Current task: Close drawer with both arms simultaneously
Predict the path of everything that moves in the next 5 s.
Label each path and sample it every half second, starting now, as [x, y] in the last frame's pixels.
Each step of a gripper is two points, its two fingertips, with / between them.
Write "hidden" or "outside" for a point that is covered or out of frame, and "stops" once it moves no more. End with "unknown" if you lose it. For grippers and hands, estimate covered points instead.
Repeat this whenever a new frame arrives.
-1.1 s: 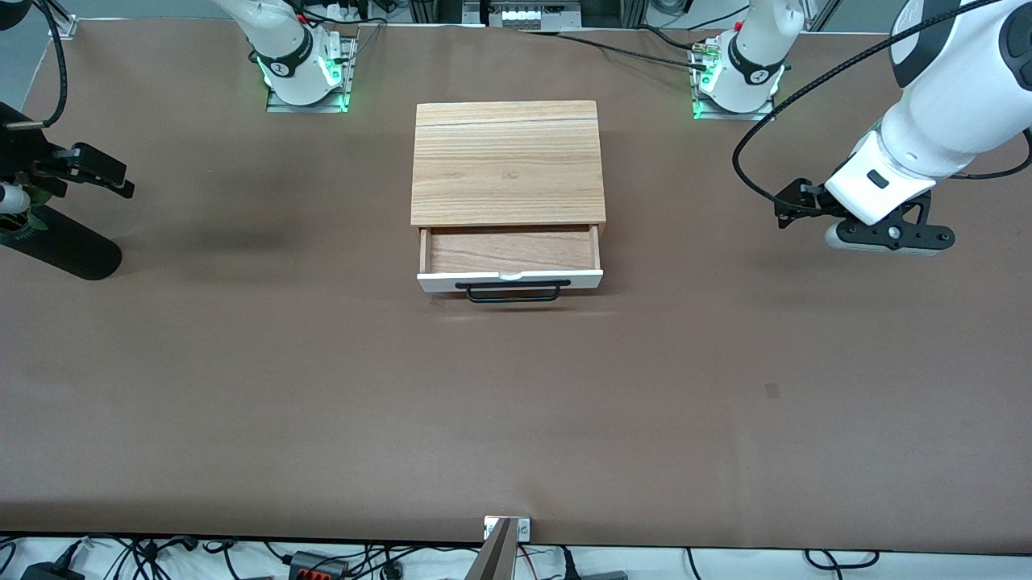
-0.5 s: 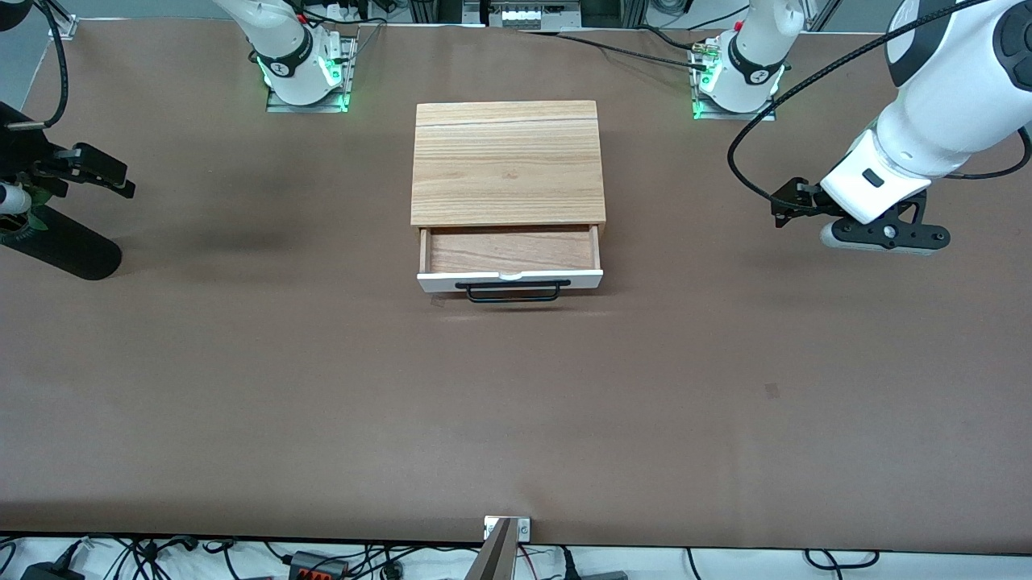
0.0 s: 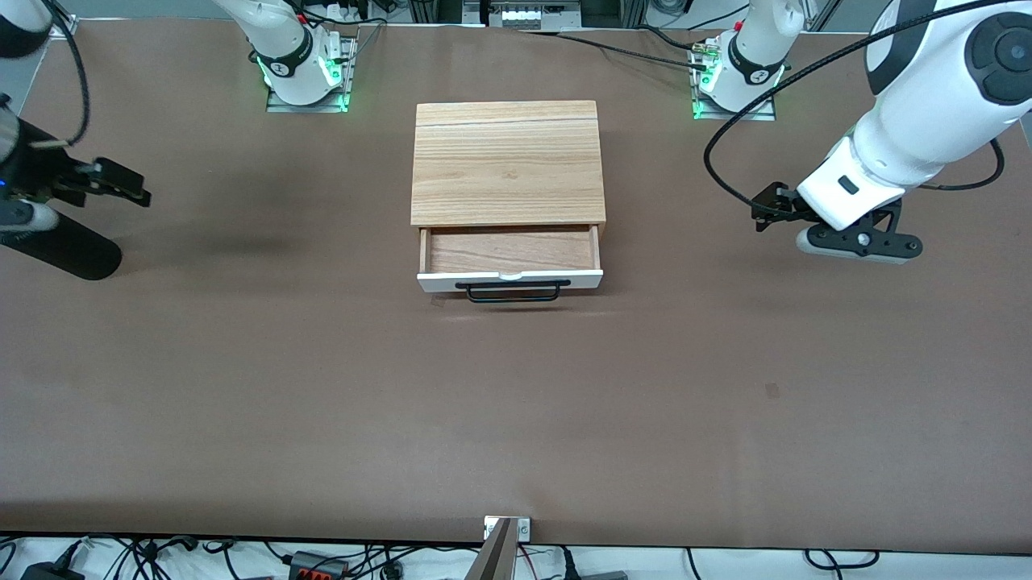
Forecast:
white-fronted wooden drawer with black handle: [510, 259] [510, 259] [510, 259] [510, 259] [510, 259] [510, 259] [510, 258] [510, 250] [510, 241] stops
robot's left gripper: [759, 227]/[819, 234] [715, 243]/[772, 254] [643, 293]/[693, 307] [618, 298]/[665, 313] [595, 287]/[640, 303] [590, 283]/[634, 300] [588, 280]/[632, 297] [587, 274]/[631, 291] [583, 252]/[625, 270] [587, 241]/[629, 258] [589, 237]/[631, 254]
robot's right gripper: [87, 202]/[147, 202] [204, 256]/[248, 253] [296, 314]/[339, 314] [377, 329]/[419, 335] [407, 315]/[449, 320] [405, 307]/[447, 312] [404, 300]/[446, 305] [404, 286]/[446, 290] [401, 261]/[444, 265] [401, 247]/[444, 249] [385, 255]/[430, 257]

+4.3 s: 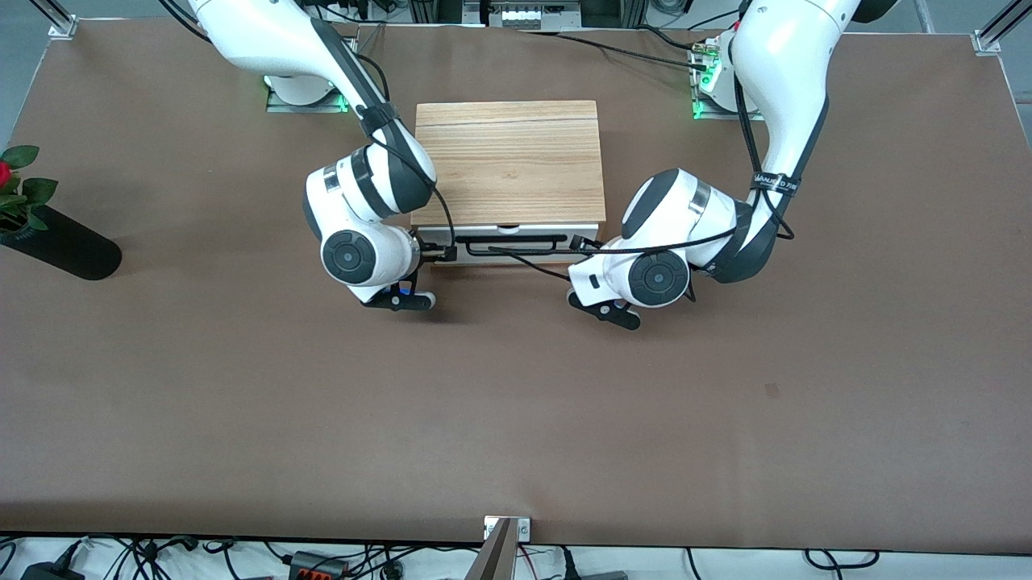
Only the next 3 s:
robot's left gripper: [585, 246]/[627, 263] [590, 237]/[631, 254] [585, 237]/[626, 253] [624, 282]/[671, 297] [728, 259]/[786, 266] [780, 251]/[842, 254] [776, 233]/[843, 237]
robot's right gripper: [401, 249]/[444, 252] [401, 246]/[444, 249] [352, 280]/[402, 281] [217, 281]/[273, 280] [115, 227]/[175, 223] [72, 212]/[134, 213] [72, 206]/[133, 207]

